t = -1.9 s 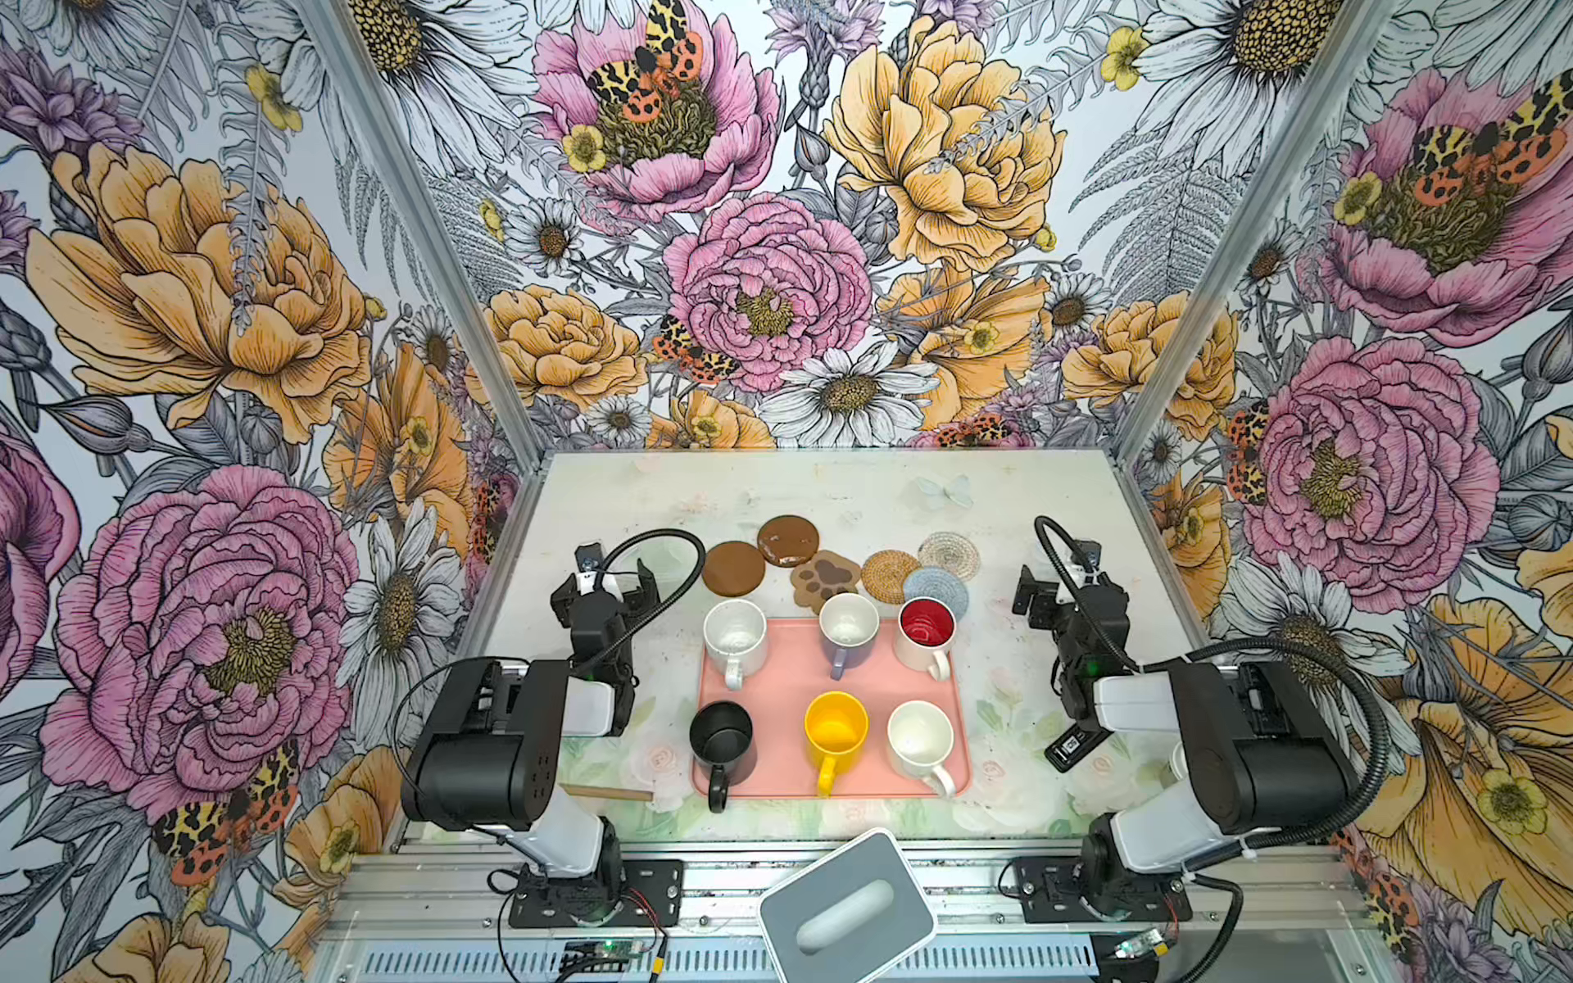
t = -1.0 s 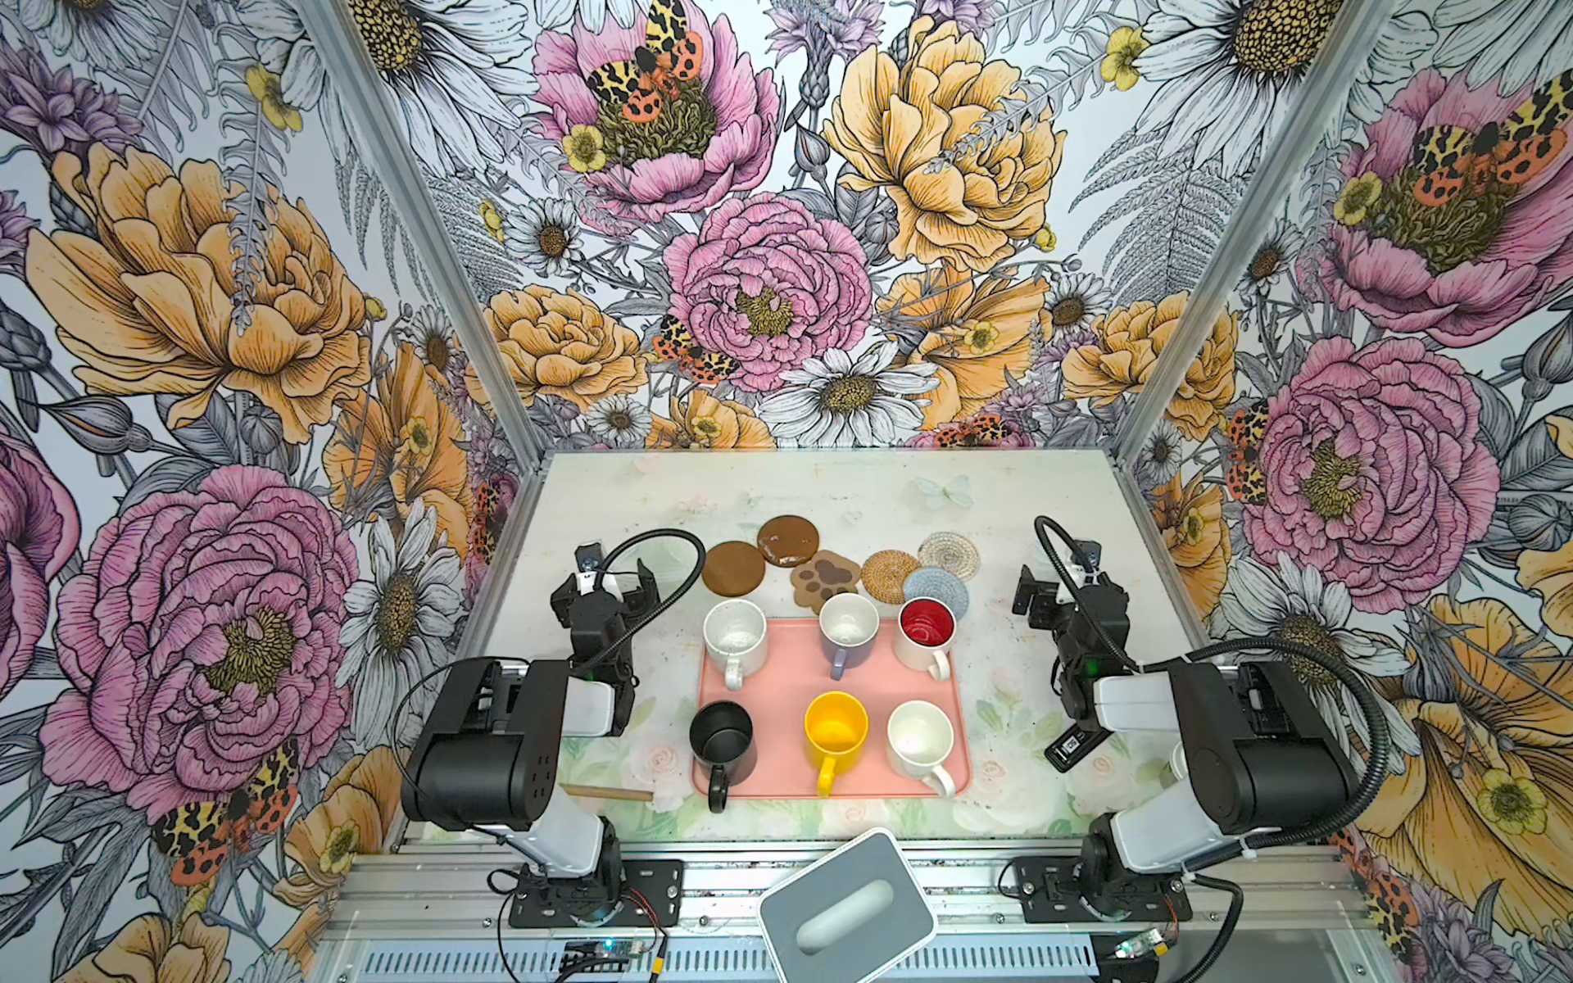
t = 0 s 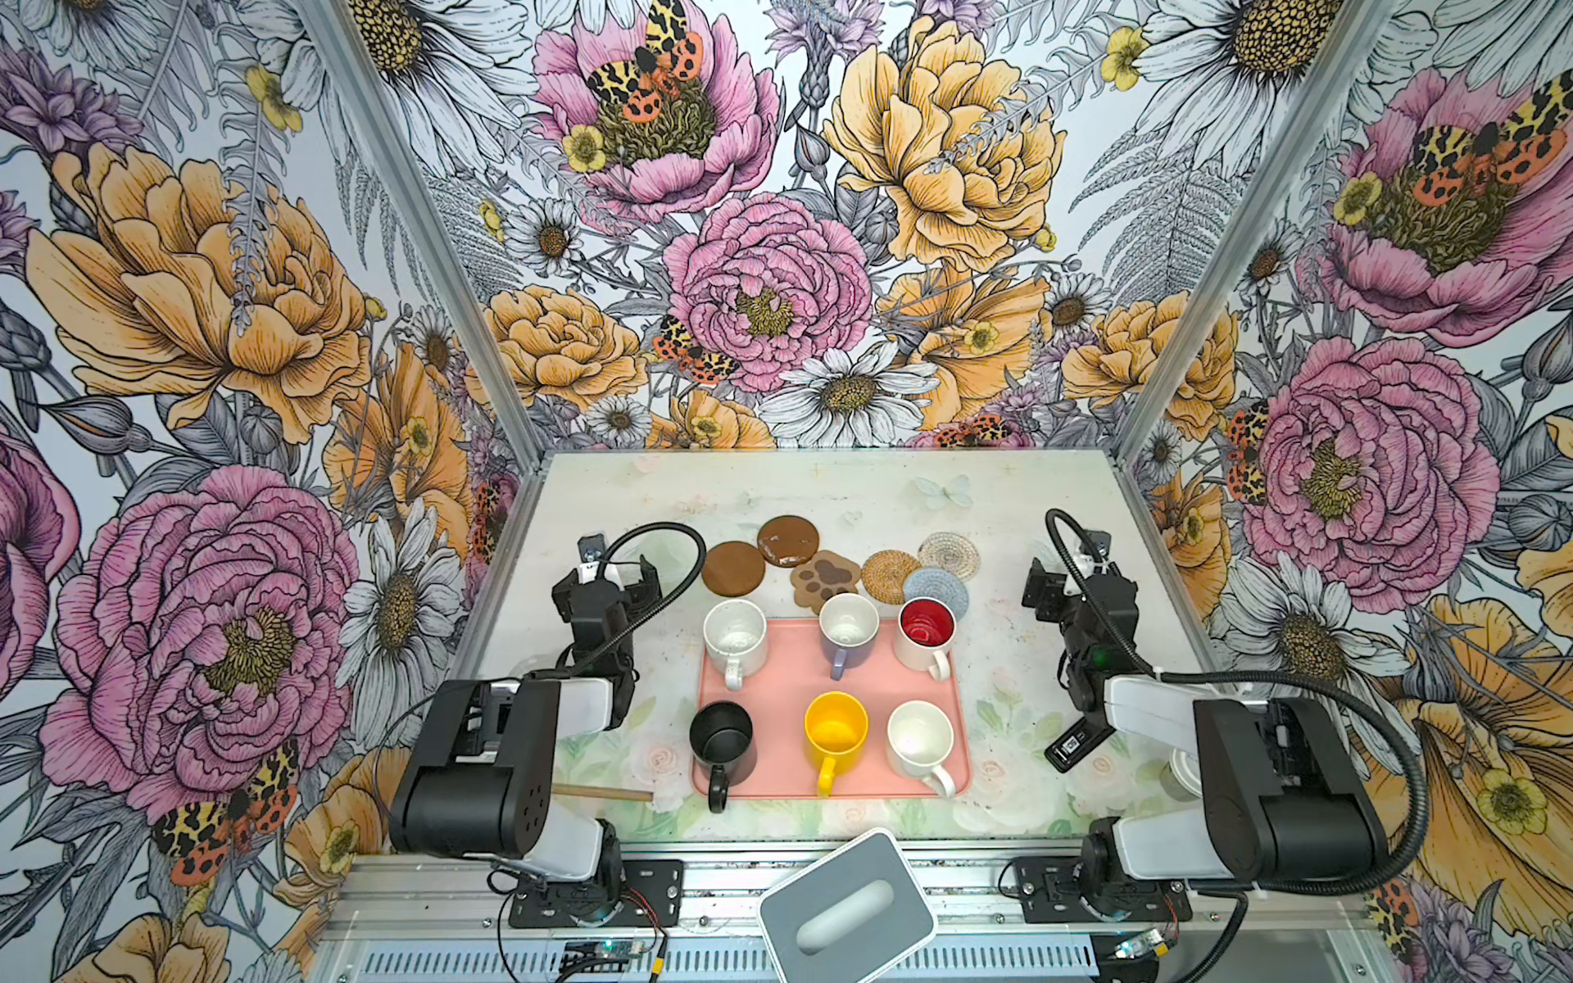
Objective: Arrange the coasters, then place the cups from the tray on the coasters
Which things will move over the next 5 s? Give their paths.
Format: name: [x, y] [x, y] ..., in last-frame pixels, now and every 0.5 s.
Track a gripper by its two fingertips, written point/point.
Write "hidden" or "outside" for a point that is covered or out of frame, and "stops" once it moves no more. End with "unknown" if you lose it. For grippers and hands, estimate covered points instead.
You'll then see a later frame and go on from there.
off-white woven coaster: [949, 555] [949, 555] [949, 555] [949, 555] [969, 555] [995, 564] [1008, 575] stops
left gripper: [575, 570]/[644, 558] [645, 519]/[689, 521] [691, 525]/[718, 533] [710, 537]/[728, 545] [709, 541]/[726, 549] [708, 545]/[725, 552] [709, 546]/[727, 553] [712, 546]/[729, 553] [713, 546]/[731, 553] [715, 546]/[732, 553] [752, 518]/[766, 529]
right gripper: [1032, 560]/[1072, 570] [1002, 525]/[1014, 548] [969, 533]/[980, 555] [953, 541]/[965, 559] [972, 536]/[986, 555] [996, 544]/[1011, 563] [1007, 553]/[1023, 575] [1006, 550]/[1024, 572] [985, 555]/[1001, 576] [947, 572]/[961, 592] [945, 567]/[960, 586]

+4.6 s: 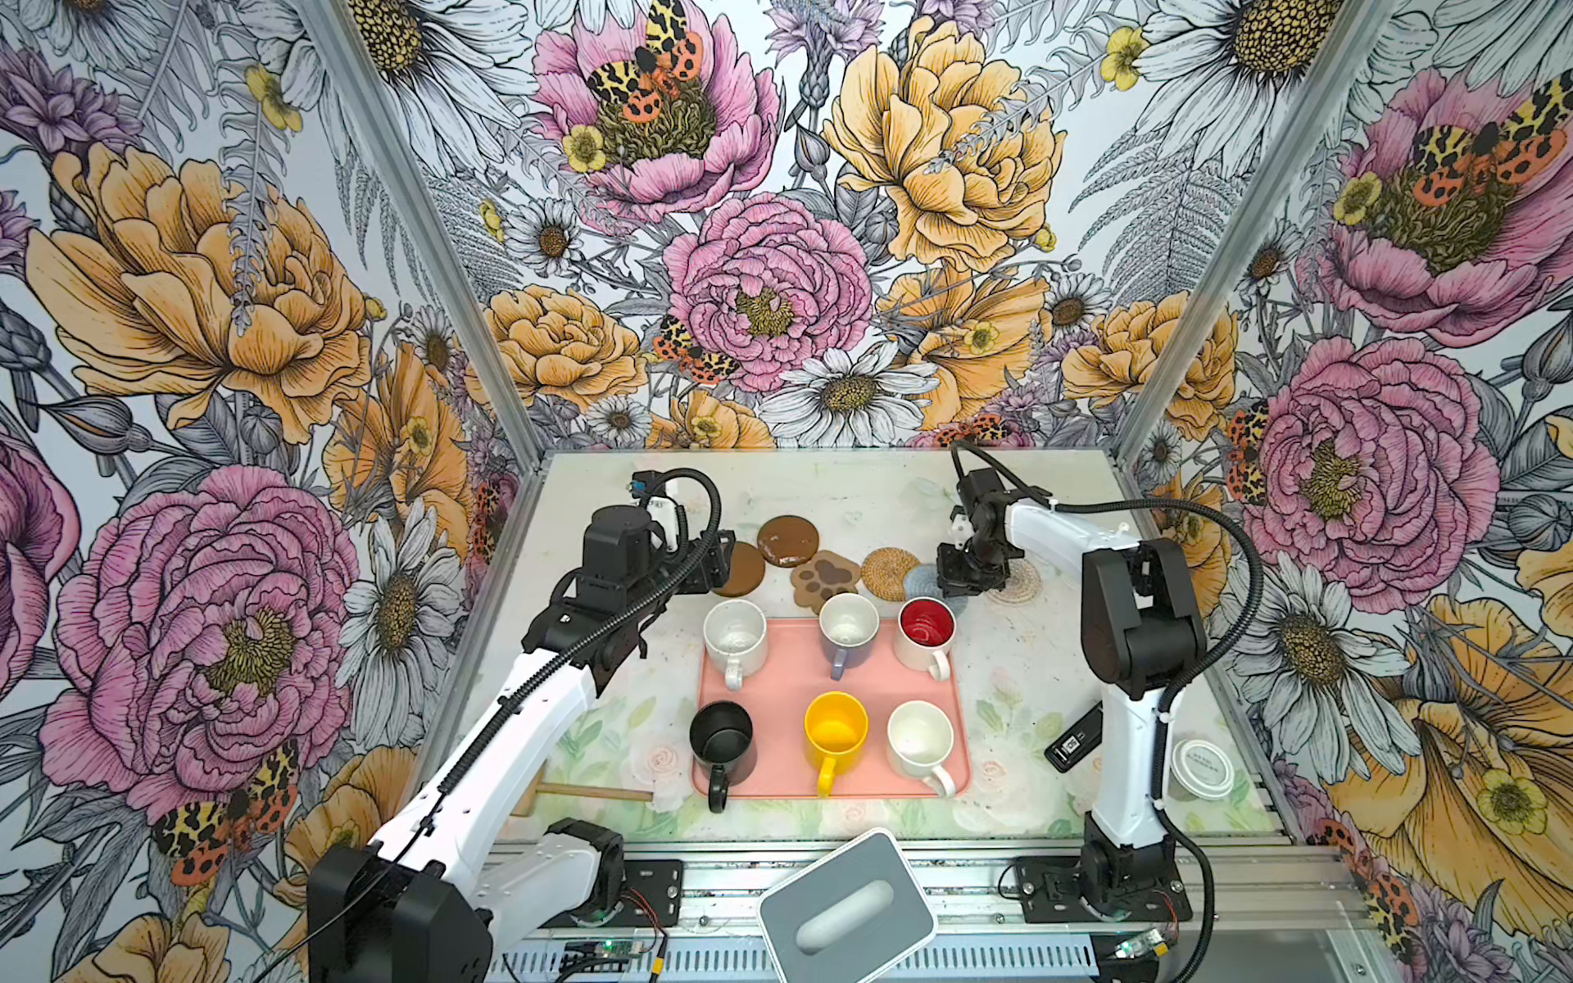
tan woven coaster: [890, 575] [898, 564] [907, 554] [912, 548] [912, 548] [912, 548] [905, 548] [889, 548] stops
blue-grey round coaster: [936, 590] [943, 580] [950, 570] [954, 565] stops
left gripper: [715, 546]/[732, 553] [761, 512]/[774, 523] [806, 478]/[816, 493] [857, 480]/[863, 495] [877, 508]/[879, 524] [897, 536]/[895, 553] [888, 536]/[884, 553] [873, 537]/[867, 554] stops
right gripper: [939, 575]/[954, 595] [947, 565]/[961, 584] [954, 556]/[969, 573] [959, 550]/[973, 568] [959, 550]/[973, 568] [959, 550]/[973, 568] [959, 550]/[973, 568] [959, 550]/[973, 568] [958, 549]/[972, 567] stops

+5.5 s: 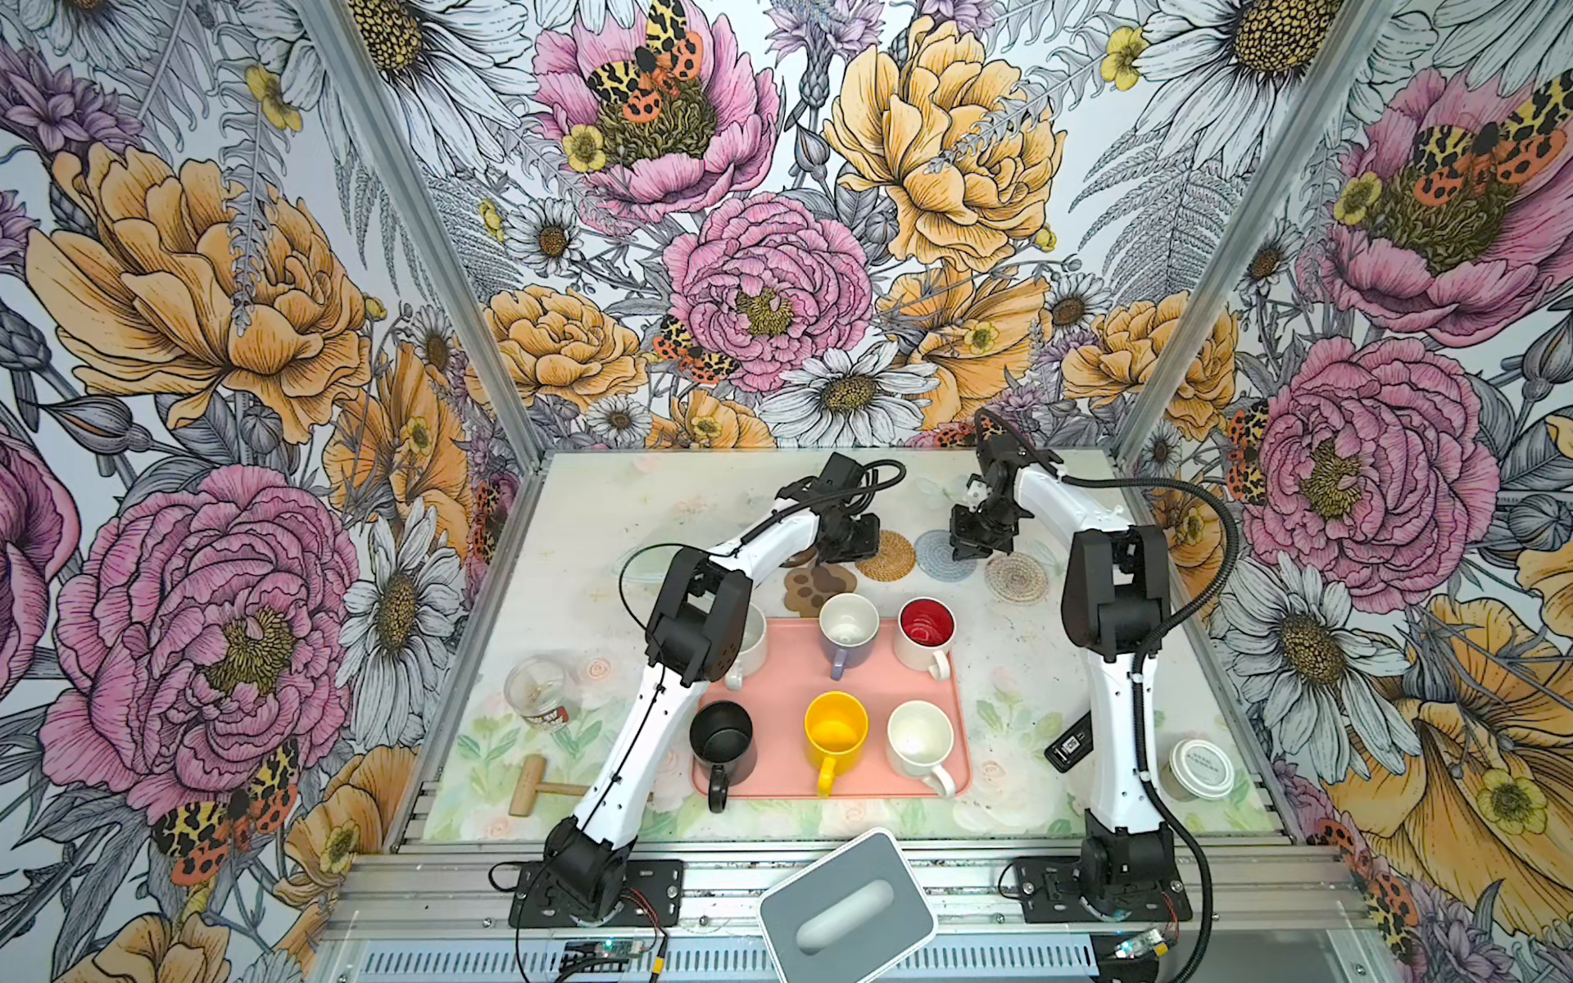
left gripper: [875, 541]/[868, 558] [875, 536]/[868, 553] [874, 529]/[866, 547] [857, 514]/[846, 534] [789, 506]/[774, 523] [776, 523]/[752, 540] [765, 530]/[732, 548] [761, 536]/[719, 556] stops
right gripper: [951, 541]/[963, 558] [951, 541]/[963, 558] [953, 536]/[967, 554] [975, 528]/[987, 546] [1018, 550]/[1030, 570] [1014, 555]/[1026, 575] [1012, 551]/[1024, 571] [1010, 544]/[1022, 564] [1008, 542]/[1020, 559] [1012, 513]/[1026, 528] [1009, 497]/[1024, 513]

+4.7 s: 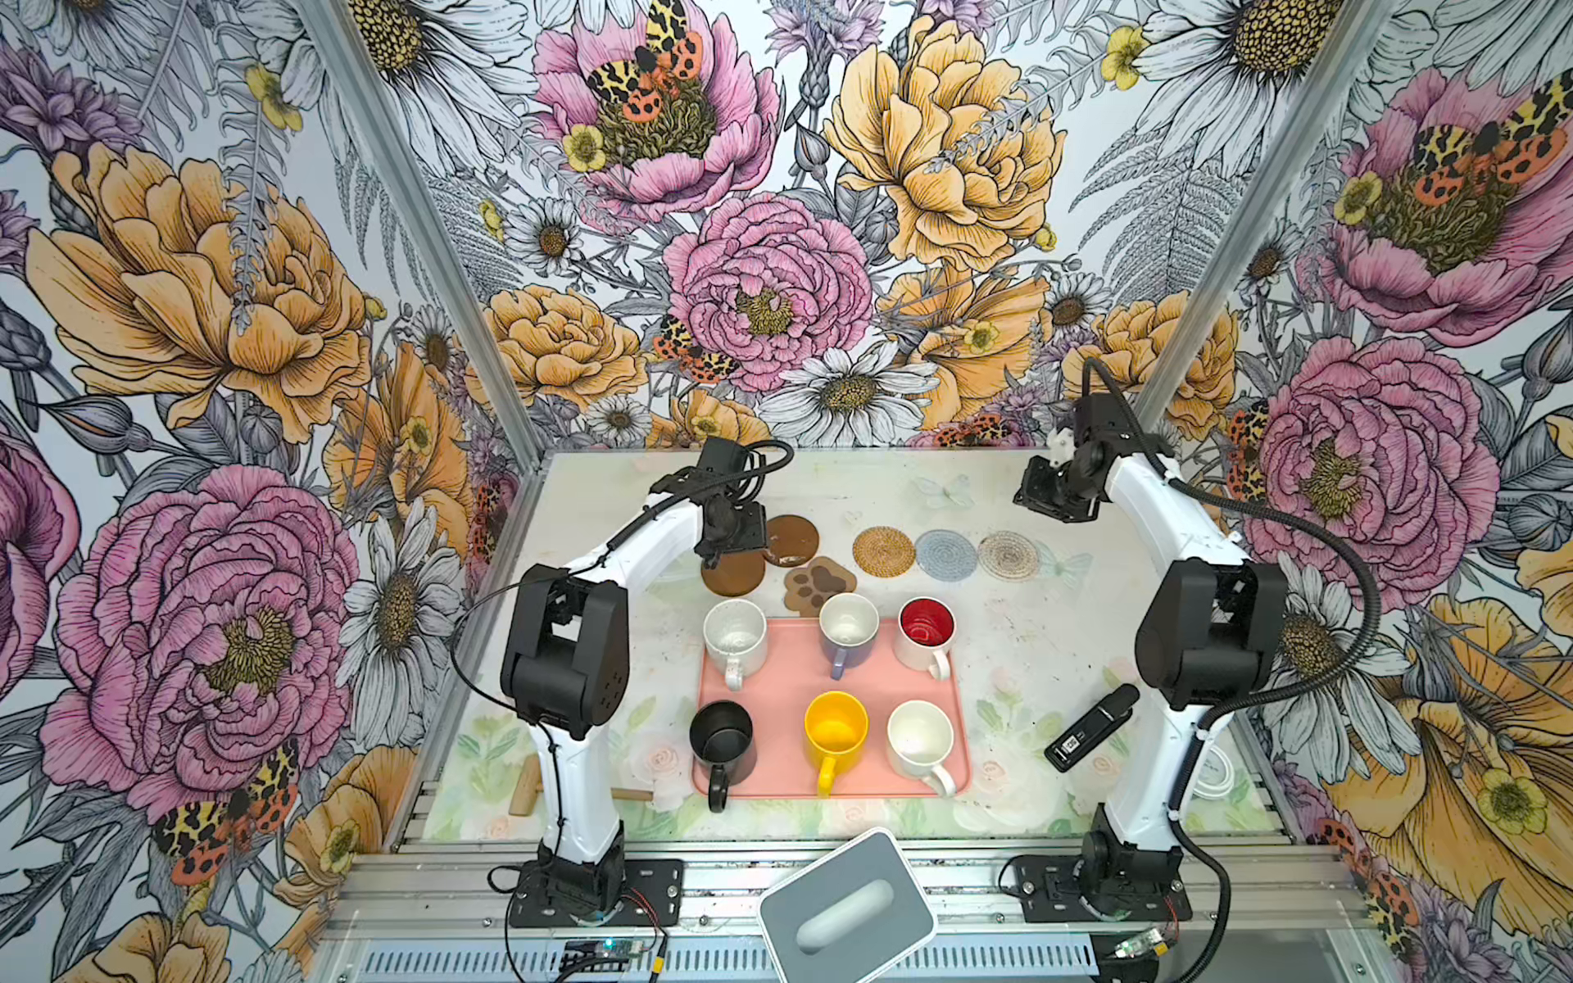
plain brown round coaster: [732, 568] [732, 568] [732, 568] [732, 568] [723, 567] [708, 563] [697, 559] stops
left gripper: [759, 541]/[713, 563] [763, 549]/[712, 565] [767, 556]/[711, 566] [769, 563]/[710, 568] [762, 564]/[704, 567] [747, 563]/[696, 563] [736, 558]/[691, 559] [729, 555]/[687, 556] [757, 527]/[715, 532] [811, 523]/[769, 526] [832, 536]/[790, 536]
right gripper: [1015, 494]/[1030, 509] [1005, 499]/[1019, 516] [996, 504]/[1009, 523] [988, 509]/[1000, 528] stops

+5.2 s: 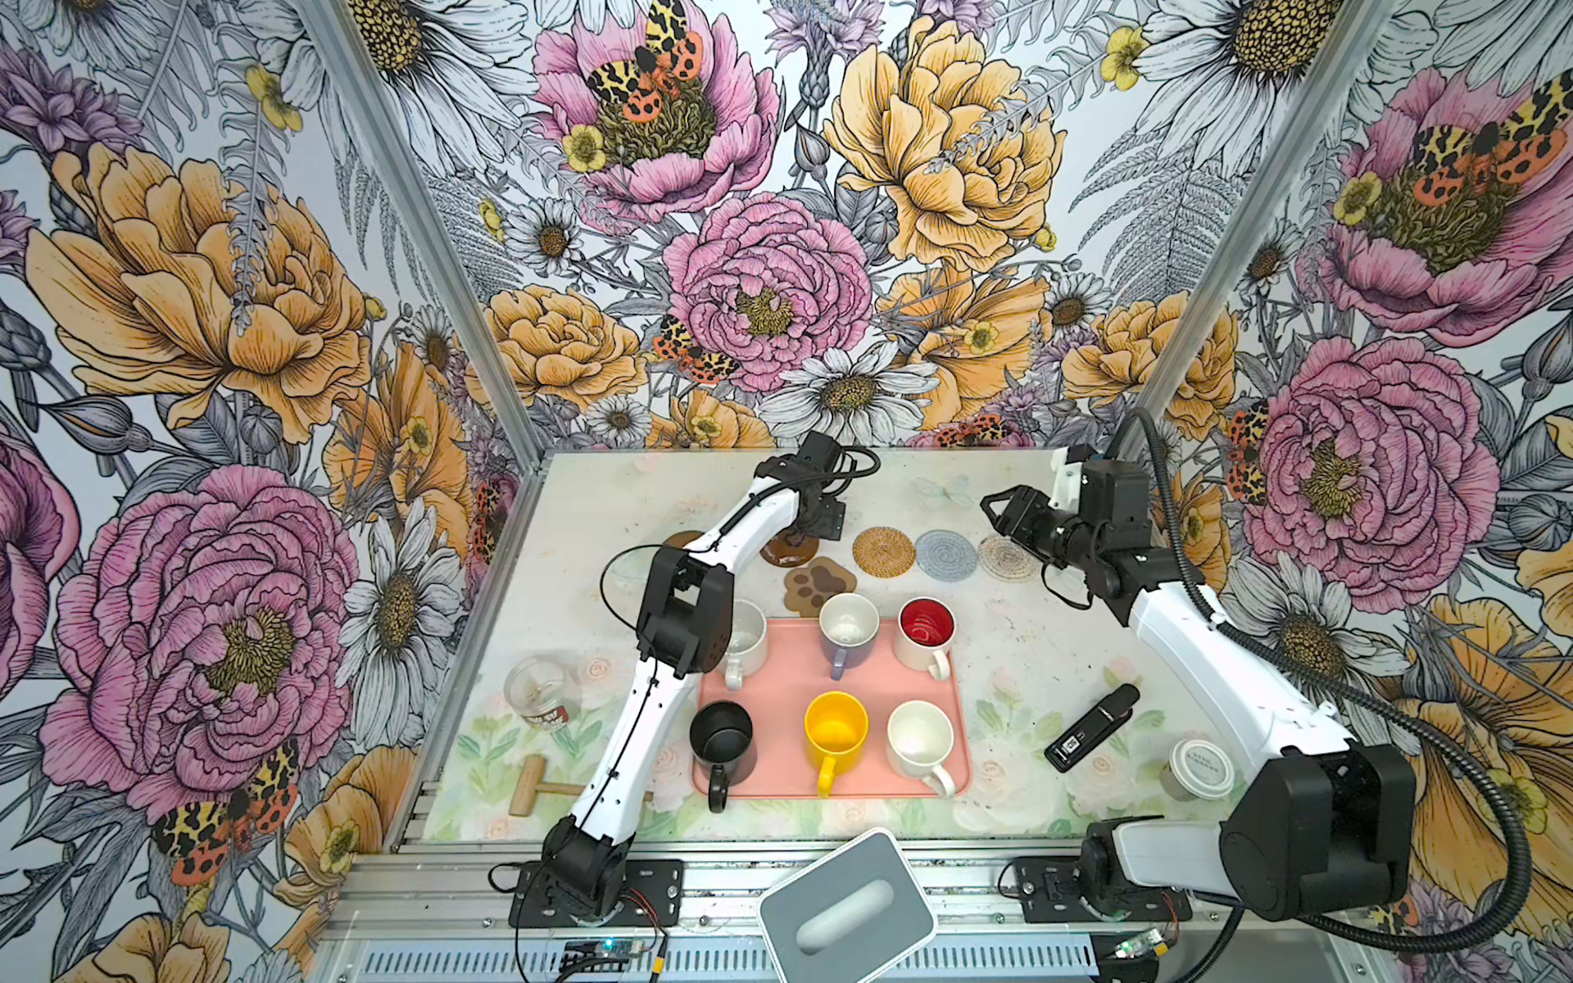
glossy dark brown round coaster: [786, 541] [778, 544] [769, 547] [761, 552] [759, 553] [759, 553] [759, 553] hidden hidden hidden [750, 548]
left gripper: [831, 538]/[789, 538] [820, 542]/[779, 543] [808, 545]/[769, 547] [800, 551]/[761, 552] [797, 533]/[759, 535] [786, 560]/[748, 568] [786, 576]/[747, 583] [789, 583]/[749, 591] [792, 583]/[752, 591] [796, 580]/[755, 590] [791, 561]/[751, 570]
right gripper: [981, 501]/[995, 526] [981, 501]/[995, 526] [981, 501]/[995, 526] [975, 505]/[989, 528] [938, 512]/[953, 530] [898, 539]/[912, 552] [876, 565]/[893, 576] [869, 580]/[886, 588] [862, 584]/[879, 591] [855, 585]/[873, 592] [848, 574]/[865, 583]

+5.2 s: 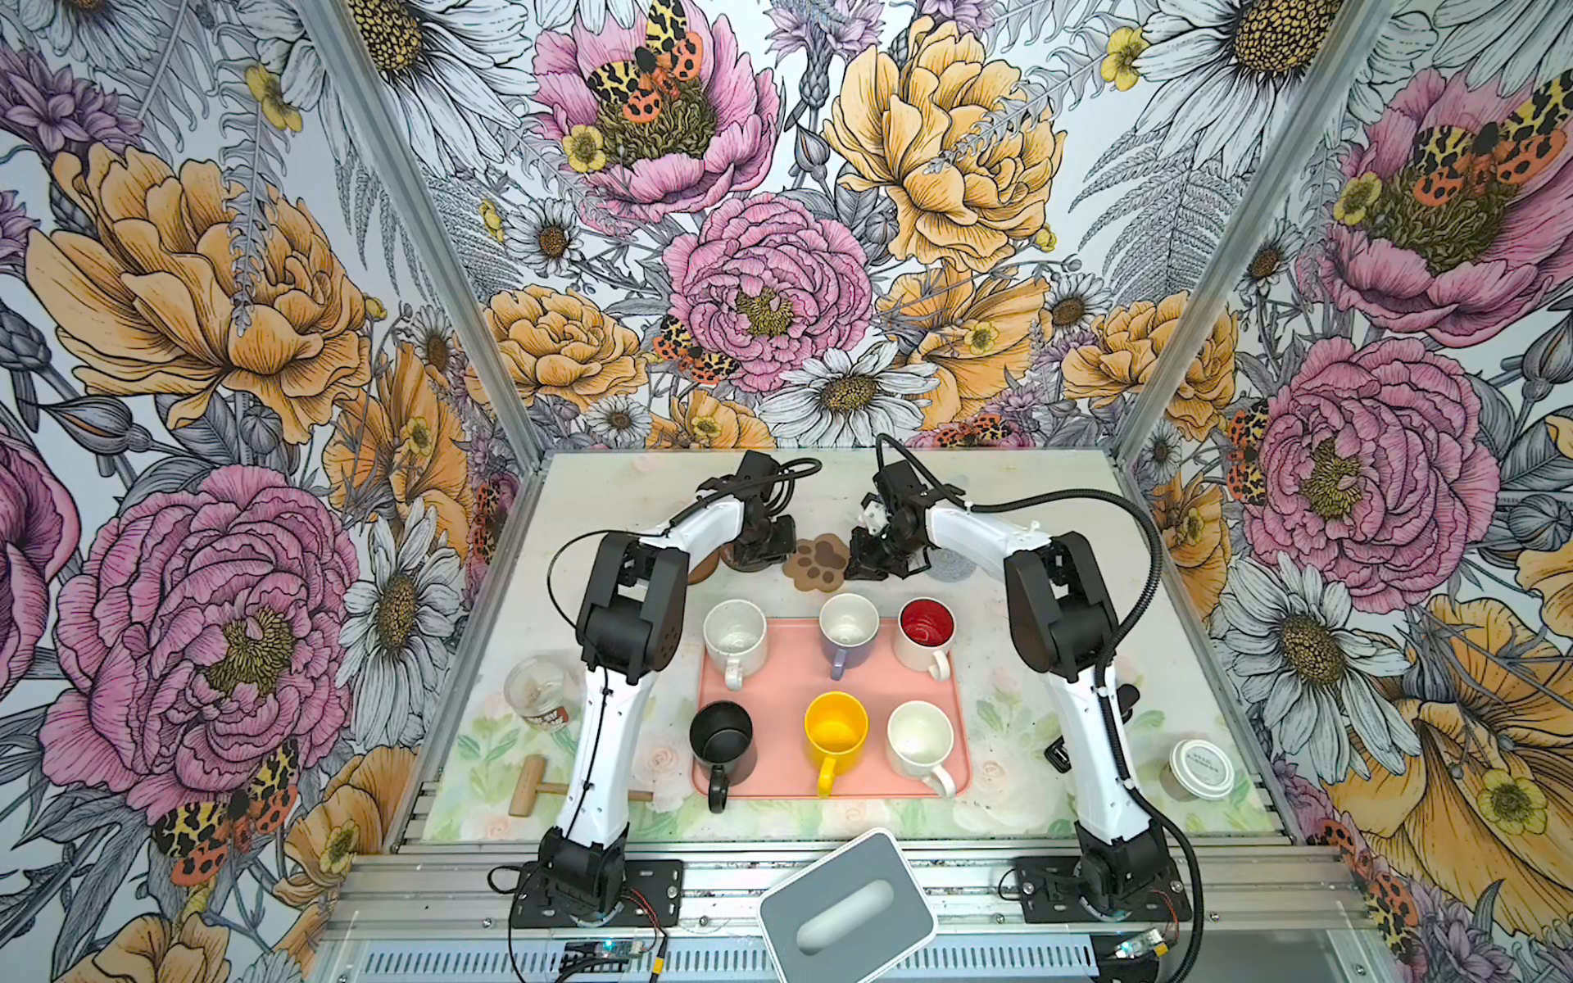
left gripper: [789, 553]/[750, 563] [786, 542]/[747, 554] [784, 536]/[745, 548] [784, 535]/[745, 548] [759, 539]/[721, 555] [702, 554]/[660, 578] [670, 571]/[626, 598] [673, 578]/[629, 603] [670, 566]/[626, 592] [660, 550]/[618, 578] [650, 535]/[610, 563]
right gripper: [845, 570]/[863, 580] [841, 559]/[858, 569] [839, 553]/[856, 563] [841, 552]/[858, 562] [847, 550]/[864, 560] [857, 549]/[874, 560] [864, 552]/[881, 564] [866, 558]/[883, 570] [869, 559]/[887, 571] stops

